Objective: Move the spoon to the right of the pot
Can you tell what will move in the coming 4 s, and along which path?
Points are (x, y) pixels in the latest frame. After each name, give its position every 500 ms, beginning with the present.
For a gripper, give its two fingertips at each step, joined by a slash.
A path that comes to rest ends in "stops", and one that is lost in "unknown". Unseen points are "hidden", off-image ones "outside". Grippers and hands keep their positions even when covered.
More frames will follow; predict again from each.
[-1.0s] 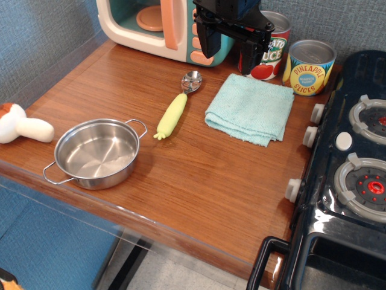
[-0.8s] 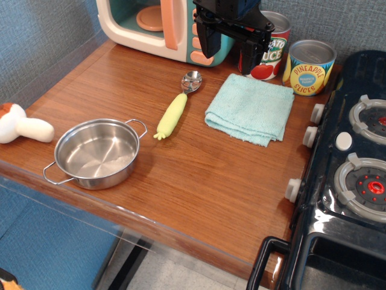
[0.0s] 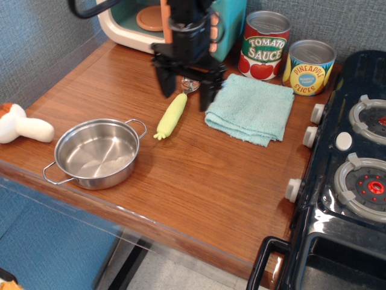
spoon with yellow-green handle: (178, 105) (178, 105) (178, 105) (205, 113) (223, 136) (214, 157) (209, 172) (209, 183) (207, 183)
black robot gripper: (168, 97)/(204, 111) (156, 109)/(186, 119) (162, 117)/(181, 124) (187, 126)/(208, 135) (204, 150)/(227, 159) (195, 171)/(218, 181) (189, 184)/(212, 195) (184, 184)/(222, 199) (185, 166)/(230, 185)

